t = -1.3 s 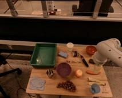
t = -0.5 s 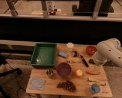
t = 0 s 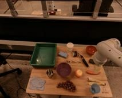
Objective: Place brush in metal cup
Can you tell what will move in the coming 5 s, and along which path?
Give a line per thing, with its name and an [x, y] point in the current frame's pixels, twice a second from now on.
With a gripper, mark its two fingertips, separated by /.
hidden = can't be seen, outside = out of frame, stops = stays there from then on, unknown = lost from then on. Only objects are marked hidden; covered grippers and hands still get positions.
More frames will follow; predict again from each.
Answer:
robot's right gripper: [95, 72]/[92, 58] [95, 72]/[92, 58] [95, 72]/[92, 58] [92, 69]/[89, 56] [90, 67]/[87, 55] [88, 66]/[86, 54] [85, 65]/[83, 53] [84, 64]/[82, 53] [82, 63]/[80, 52] [82, 64]/[81, 53] [82, 64]/[81, 54]

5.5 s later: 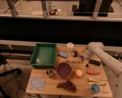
robot's right gripper: [83, 65]/[82, 55] [83, 64]/[82, 54] [83, 64]/[83, 54] [84, 65]/[83, 55] [85, 65]/[85, 56] [86, 66]/[85, 56] [86, 66]/[85, 57] [85, 66]/[85, 57] [85, 66]/[84, 58] stops

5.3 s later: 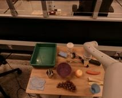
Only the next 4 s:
dish brush with black handle: [79, 59] [78, 63] [77, 62] [77, 61] [79, 59] [81, 57] [83, 55] [83, 54] [86, 54]
metal spoon: [73, 62] [74, 65] [74, 65] stops
robot's right gripper: [85, 65]/[84, 60] [84, 62]/[84, 62] [84, 62]/[84, 61] [85, 61]/[85, 60] [86, 58]/[86, 57] [88, 55]/[88, 54] [90, 51]/[90, 50] stops

